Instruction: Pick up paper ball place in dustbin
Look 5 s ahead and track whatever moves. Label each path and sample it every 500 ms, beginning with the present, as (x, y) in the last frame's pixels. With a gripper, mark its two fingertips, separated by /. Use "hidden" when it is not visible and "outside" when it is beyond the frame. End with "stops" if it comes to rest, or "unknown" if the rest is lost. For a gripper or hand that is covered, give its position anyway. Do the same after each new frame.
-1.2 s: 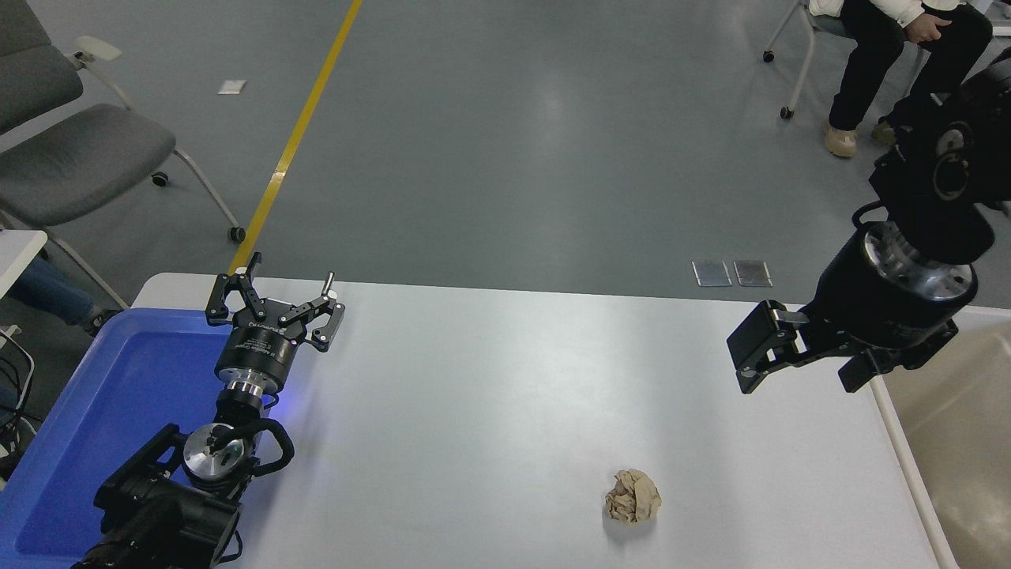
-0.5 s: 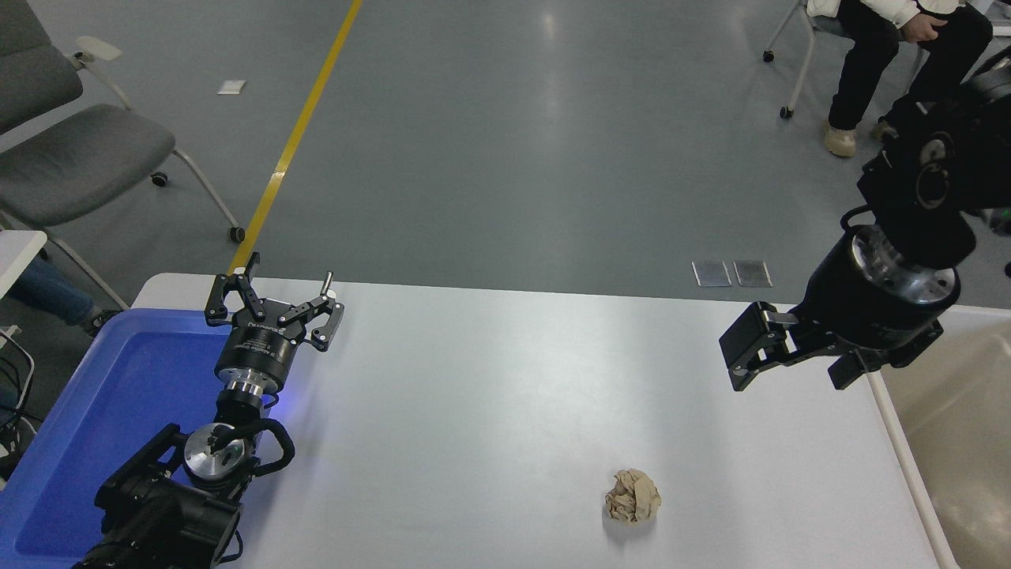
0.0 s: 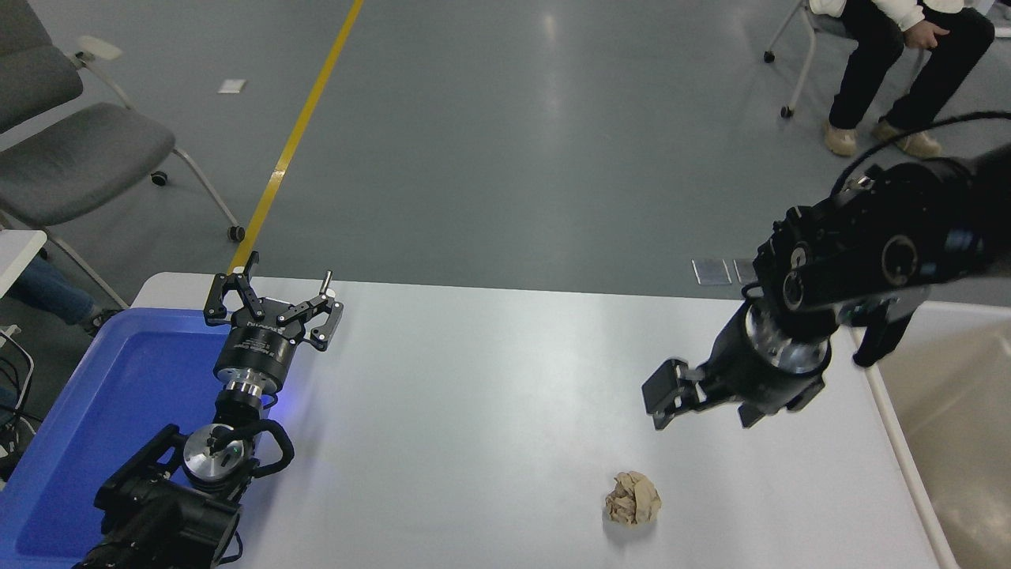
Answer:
crumpled brown paper ball: (633, 498) (633, 498) (633, 498) (633, 498) (629, 499) (622, 501) (632, 462) (725, 339) hidden hidden hidden
robot's right gripper: (673, 412)/(753, 411) (614, 465)/(683, 467) (615, 470)/(679, 474) (619, 480)/(682, 485) (623, 488)/(675, 494) (635, 494)/(635, 494) (629, 475)/(629, 475) (736, 322)/(736, 322) (906, 172)/(906, 172) outside outside

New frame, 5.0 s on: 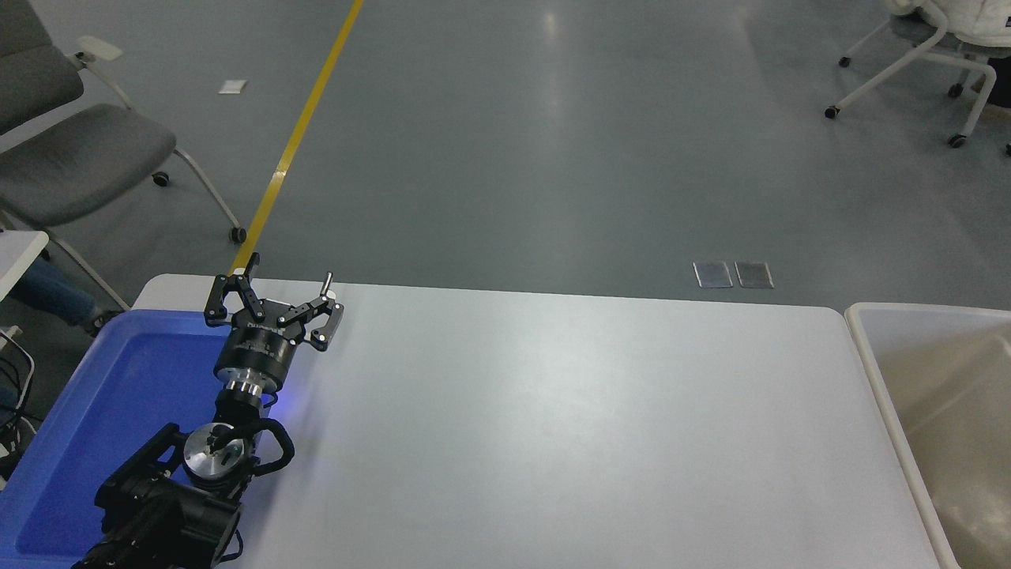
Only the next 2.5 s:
crumpled brown paper ball: hidden (1000, 397) (994, 417) hidden hidden hidden
robot's right gripper: outside outside outside/(1002, 473) outside/(1003, 479) (991, 345)/(966, 403) (869, 248)/(836, 303)

